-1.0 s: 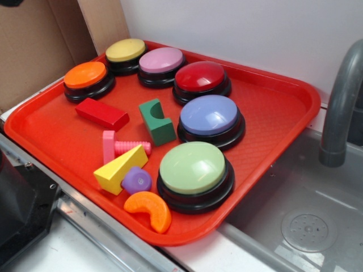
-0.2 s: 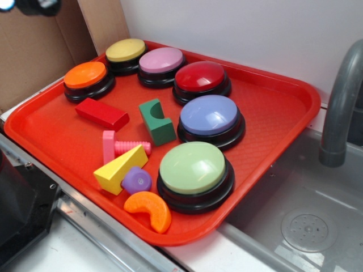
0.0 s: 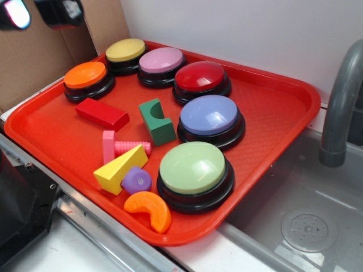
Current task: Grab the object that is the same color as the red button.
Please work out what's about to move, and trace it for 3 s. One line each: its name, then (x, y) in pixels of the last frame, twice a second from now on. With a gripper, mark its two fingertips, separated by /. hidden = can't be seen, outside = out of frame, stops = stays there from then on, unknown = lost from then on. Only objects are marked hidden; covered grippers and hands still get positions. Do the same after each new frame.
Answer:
red rectangular block: (102, 114) (102, 114) (102, 114) (104, 112) (107, 110) (113, 104) (98, 79)
robot's right gripper: (25, 27)/(68, 23) (56, 69)/(100, 52) (82, 104)/(119, 84) (91, 122)/(122, 100) (98, 117)/(123, 102) (105, 110)/(133, 102) (102, 78)/(130, 75)

